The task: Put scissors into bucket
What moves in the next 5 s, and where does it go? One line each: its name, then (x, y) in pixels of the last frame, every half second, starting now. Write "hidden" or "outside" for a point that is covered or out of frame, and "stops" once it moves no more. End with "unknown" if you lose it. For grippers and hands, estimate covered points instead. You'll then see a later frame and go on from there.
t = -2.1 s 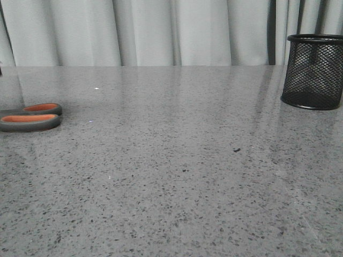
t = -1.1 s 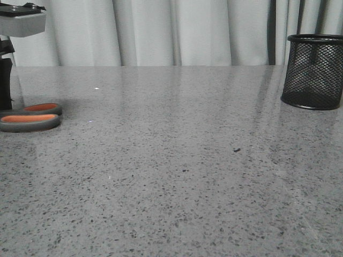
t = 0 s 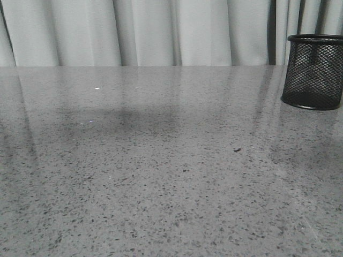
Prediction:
grey and orange scissors: hidden hidden hidden hidden hidden (318, 10) (331, 43) (326, 56) (323, 64) stops

